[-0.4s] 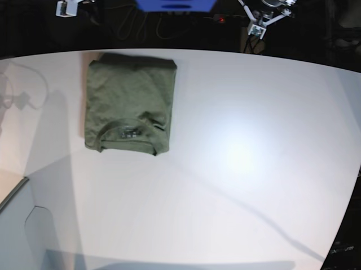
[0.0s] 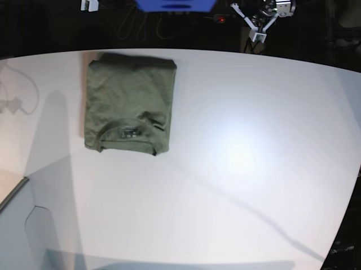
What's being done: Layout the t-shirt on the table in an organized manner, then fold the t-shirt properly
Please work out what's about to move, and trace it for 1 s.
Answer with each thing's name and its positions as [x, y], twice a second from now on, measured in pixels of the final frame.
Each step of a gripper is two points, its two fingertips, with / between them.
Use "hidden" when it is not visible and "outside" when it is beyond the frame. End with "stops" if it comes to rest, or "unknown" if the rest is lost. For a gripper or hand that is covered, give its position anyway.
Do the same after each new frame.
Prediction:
robot's left gripper: [240, 13]/[240, 13] [269, 18]/[269, 18] [247, 12]/[247, 12]
robot's right gripper: [121, 6]/[121, 6] [112, 10]/[112, 10] [104, 6]/[103, 6]

